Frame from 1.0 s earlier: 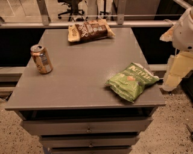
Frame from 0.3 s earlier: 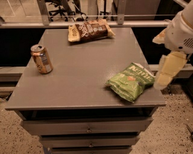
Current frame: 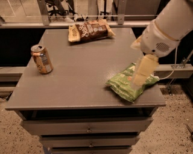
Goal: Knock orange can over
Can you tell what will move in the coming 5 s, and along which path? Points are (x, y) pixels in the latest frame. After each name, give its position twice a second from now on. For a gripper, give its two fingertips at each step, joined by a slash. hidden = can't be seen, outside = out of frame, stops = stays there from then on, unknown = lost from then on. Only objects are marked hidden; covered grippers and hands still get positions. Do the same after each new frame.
orange soda can: (42, 59) (42, 59) (42, 59) (42, 59) (42, 59) (42, 59) (42, 59) (42, 59) (42, 59) (38, 62) (43, 58)
robot gripper: (135, 87)/(131, 47) (114, 86)/(113, 47) (99, 83)/(100, 45) (88, 79)/(90, 42) (76, 75)/(80, 38) (58, 73)/(62, 37) (48, 72)/(53, 38) (40, 73)/(46, 41) (32, 74)/(39, 45) (30, 67)/(35, 50) (34, 63)/(40, 47)

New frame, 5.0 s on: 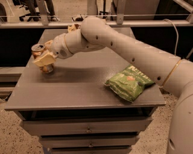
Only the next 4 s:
orange soda can: (43, 58) (58, 52) (67, 51) (72, 54) (73, 57) (73, 60) (72, 62) (71, 62) (70, 62)
robot gripper: (34, 63)/(40, 47) (50, 56)/(55, 41) (60, 57)/(64, 43) (66, 61)/(69, 48) (68, 65)/(70, 52) (66, 70)/(68, 57) (67, 71)/(68, 54) (68, 72)/(69, 47) (70, 72)/(70, 41)

